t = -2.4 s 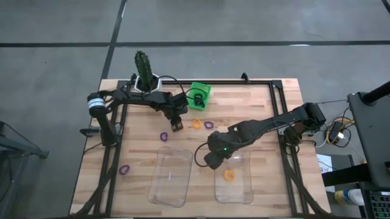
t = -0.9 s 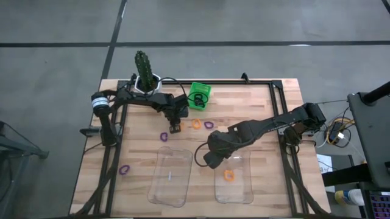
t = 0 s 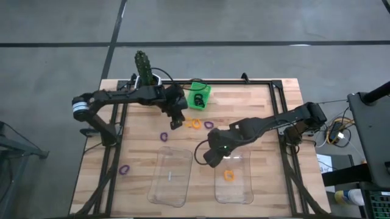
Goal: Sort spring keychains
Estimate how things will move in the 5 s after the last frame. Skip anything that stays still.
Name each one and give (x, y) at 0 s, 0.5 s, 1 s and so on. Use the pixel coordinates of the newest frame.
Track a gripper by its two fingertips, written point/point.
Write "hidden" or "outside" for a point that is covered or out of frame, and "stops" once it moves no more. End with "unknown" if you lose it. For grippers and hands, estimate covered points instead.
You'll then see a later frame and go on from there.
orange spring keychain: (188, 122) (196, 127) (199, 127) (198, 127) (198, 127) hidden hidden hidden hidden (234, 175) (234, 174)
robot's left gripper: (185, 119)/(185, 119) (194, 125)/(194, 125) (197, 124)/(197, 124) (195, 122)/(195, 122) (195, 120)/(195, 120) (195, 120)/(195, 121) (195, 117)/(195, 123) stops
robot's right gripper: (212, 158)/(214, 156) (211, 134)/(213, 131) (207, 133)/(211, 131) (202, 126)/(208, 124) (198, 125)/(203, 123) (200, 124)/(201, 124) (200, 129)/(201, 129) (227, 156)/(227, 156) (235, 170)/(235, 170) (234, 172)/(235, 171) (230, 173)/(236, 170)

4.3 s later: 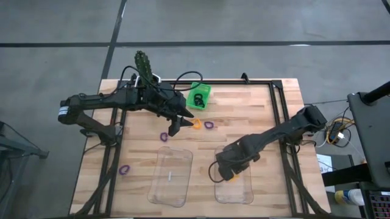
robot's right gripper: (236, 172)/(237, 172) (235, 172)/(237, 170) (221, 174)/(229, 169) (216, 165)/(223, 160) (210, 157)/(217, 152) (209, 153)/(216, 149) (209, 153)/(216, 149) (209, 153)/(216, 149) (209, 153)/(216, 148) (208, 152)/(215, 147) (208, 147)/(215, 143)

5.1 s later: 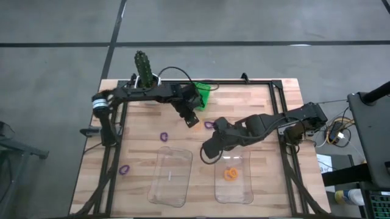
orange spring keychain: (196, 123) (196, 115) (195, 109) (195, 107) (195, 106) (207, 117) (231, 152) (235, 171) (235, 172) (236, 172) (240, 171)
robot's left gripper: (195, 121)/(195, 121) (194, 111)/(194, 111) (191, 106)/(191, 106) (191, 104)/(191, 104) (191, 100)/(192, 102) (191, 97)/(193, 102) stops
robot's right gripper: (208, 145)/(215, 141) (205, 129)/(213, 126) (199, 110)/(207, 108) (197, 106)/(201, 105) (198, 106)/(199, 106) (208, 117)/(209, 117) (232, 149)/(233, 149) (237, 166)/(238, 165) (237, 168)/(238, 167) (238, 170)/(239, 169) (234, 175)/(240, 169)

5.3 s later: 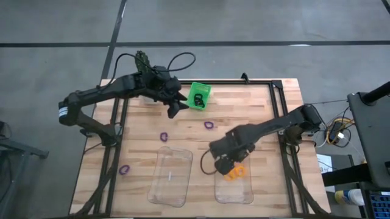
robot's left gripper: (186, 99)/(188, 106) (173, 106)/(175, 113) (167, 115)/(170, 122) (158, 121)/(161, 127) (158, 127)/(161, 133) (161, 128)/(163, 134) (163, 128)/(165, 134) (163, 128)/(164, 133) (165, 128)/(165, 128) (166, 125)/(166, 125) (164, 141)/(164, 141)
robot's right gripper: (230, 169)/(237, 163) (211, 145)/(217, 141) (206, 120)/(212, 118) (205, 121)/(211, 118) (202, 122)/(208, 120) (200, 121)/(206, 119) (199, 121)/(205, 119) stops

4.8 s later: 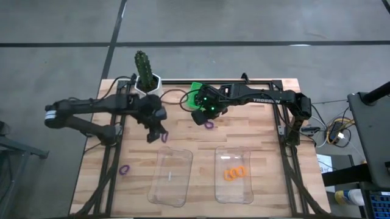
purple spring keychain: (165, 137) (164, 153) (166, 166) (170, 170) (174, 171) stops
purple spring keychain: (209, 125) (209, 125) (209, 125) (209, 125) (209, 125) (209, 125) (209, 125) (209, 125) (209, 126) hidden (187, 133)
robot's left gripper: (165, 132)/(165, 132) (164, 152)/(164, 152) (167, 162)/(167, 162) (171, 166)/(172, 168) (176, 161)/(176, 167) (174, 136)/(175, 141) (167, 126)/(168, 131) (167, 125)/(168, 130) (167, 124)/(168, 129) (165, 122)/(166, 128) (169, 120)/(170, 126)
robot's right gripper: (198, 122)/(203, 120) (198, 122)/(203, 120) (198, 122)/(203, 119) (200, 123)/(205, 120) (202, 123)/(207, 120) (202, 127)/(206, 124) (204, 131)/(208, 128) (204, 130)/(208, 127) (206, 131)/(206, 131) (198, 131)/(198, 131) (187, 135)/(187, 135)

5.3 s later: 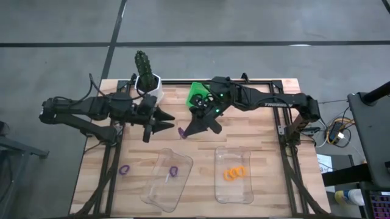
purple spring keychain: (182, 133) (180, 129) (175, 131) (167, 142) (164, 157) (168, 171) (174, 172) stops
robot's left gripper: (174, 117)/(173, 123) (178, 120)/(177, 126) (180, 120)/(180, 121) (166, 132)/(166, 132) (166, 155)/(166, 155) (168, 169)/(168, 169) (173, 170)/(173, 173) (157, 159)/(158, 165) (134, 156)/(138, 160) (127, 167)/(132, 169) (128, 169)/(133, 171)
robot's right gripper: (185, 134)/(185, 134) (182, 130)/(182, 130) (180, 125)/(180, 125) (191, 137)/(188, 134) (200, 139)/(199, 136) (200, 137)/(199, 134) stops

